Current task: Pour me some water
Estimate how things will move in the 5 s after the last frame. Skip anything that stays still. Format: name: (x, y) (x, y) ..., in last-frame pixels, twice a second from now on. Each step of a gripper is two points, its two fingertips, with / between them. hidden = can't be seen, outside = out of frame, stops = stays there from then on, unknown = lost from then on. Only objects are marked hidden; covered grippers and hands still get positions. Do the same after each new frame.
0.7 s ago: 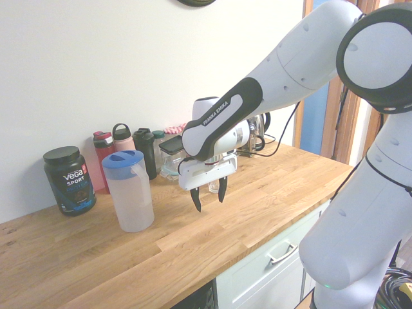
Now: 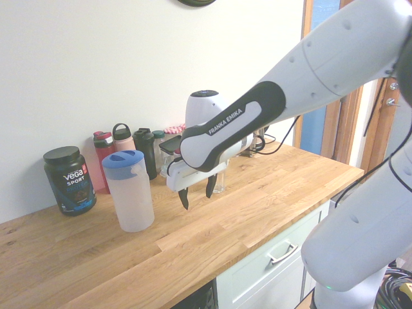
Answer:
translucent pitcher with blue lid: (129, 191) (129, 191) (129, 191) (129, 191) (129, 191) (127, 192) (145, 190) (191, 183) (248, 172) (265, 159) (257, 151)
robot gripper: (187, 210)/(209, 198) (166, 203)/(189, 192) (145, 196)/(169, 186) (127, 190)/(150, 181) (132, 188)/(145, 183) (134, 189)/(141, 185) (153, 185)/(159, 182) (203, 173)/(208, 170) (262, 160)/(266, 157) (276, 146)/(280, 143) (264, 135)/(267, 132)

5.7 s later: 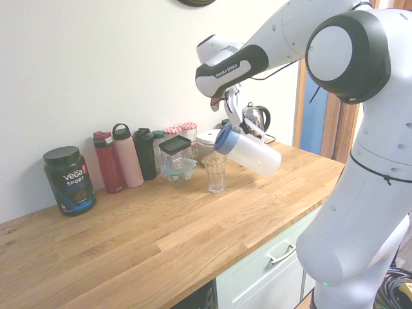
translucent pitcher with blue lid: (248, 150) (249, 149) (249, 149) (251, 143) (261, 153) (258, 162) (227, 153) (178, 152) (147, 182) (141, 198) (140, 199)
robot gripper: (247, 134)/(249, 131) (246, 134)/(249, 131) (245, 133)/(248, 131) (253, 126)/(257, 124) (269, 136)/(273, 134) (270, 149)/(275, 147) (240, 147)/(246, 144) (190, 153)/(197, 150) (158, 185)/(165, 182) (151, 199)/(158, 195) (149, 201)/(158, 197)

